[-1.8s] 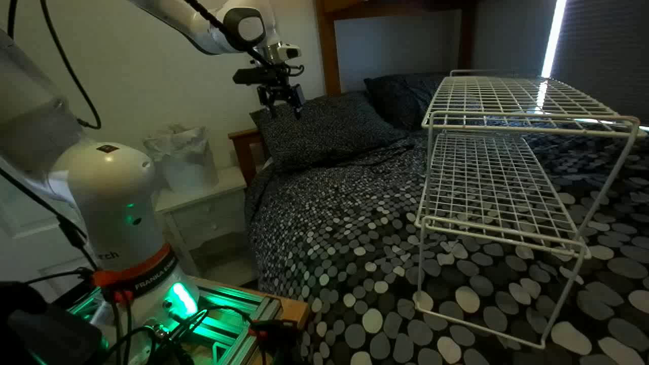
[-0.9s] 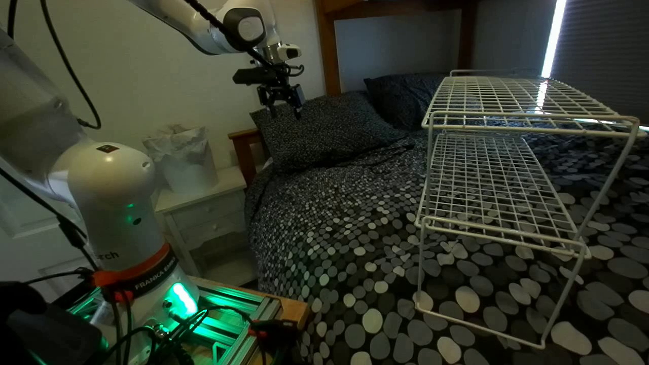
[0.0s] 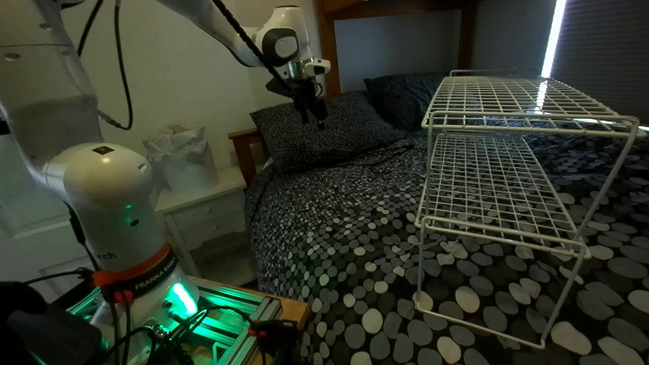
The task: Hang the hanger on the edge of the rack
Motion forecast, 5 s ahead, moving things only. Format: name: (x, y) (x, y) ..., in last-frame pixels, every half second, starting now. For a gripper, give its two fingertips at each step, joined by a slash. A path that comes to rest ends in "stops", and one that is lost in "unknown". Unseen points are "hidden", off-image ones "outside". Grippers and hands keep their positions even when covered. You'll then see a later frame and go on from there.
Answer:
black clothes hanger: (373, 157) (373, 157) (373, 157) (373, 157) (373, 157) (373, 157) (373, 158) (373, 158) (373, 155) (372, 147) (370, 140)
gripper: (321, 129)/(306, 123) (329, 146)/(322, 139) (333, 151)/(333, 142) (334, 150)/(333, 141) (347, 162)/(352, 153) (356, 169)/(363, 159) (360, 172)/(365, 163) (363, 169)/(365, 166) (362, 168)/(362, 167) (361, 155)/(362, 155) (362, 145)/(362, 145)

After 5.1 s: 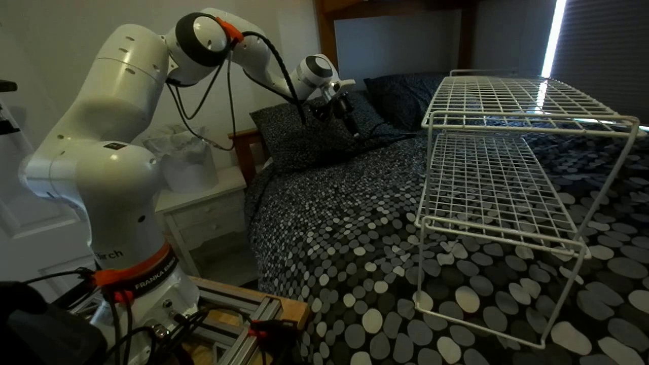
black clothes hanger: (369, 139) (367, 144) (367, 150) (373, 159) (374, 160) (374, 161) (377, 168) (382, 178) (388, 187) (391, 192) (392, 196)
gripper: (362, 144)/(363, 144) (360, 140)/(360, 141) (365, 146)/(365, 148) (377, 155)/(377, 157) (376, 154)/(376, 156) (377, 155)/(376, 157) (380, 163)/(380, 164) (386, 174)/(385, 175) (392, 185)/(391, 186) (398, 193)/(397, 193) (397, 198)/(396, 198)

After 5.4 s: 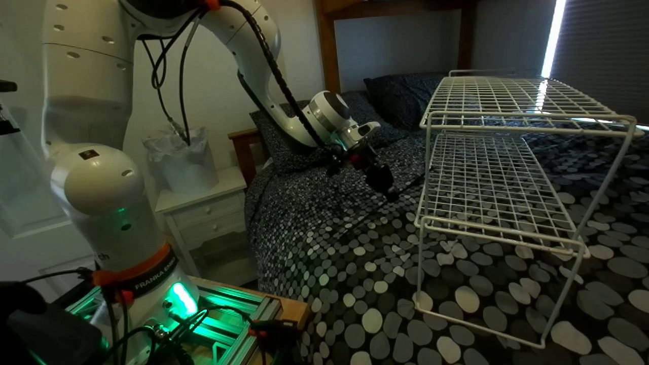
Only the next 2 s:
gripper: (397, 199)/(394, 200) (397, 186)/(386, 192) (372, 168)/(356, 172) (356, 137)/(338, 139) (344, 136)/(320, 137)

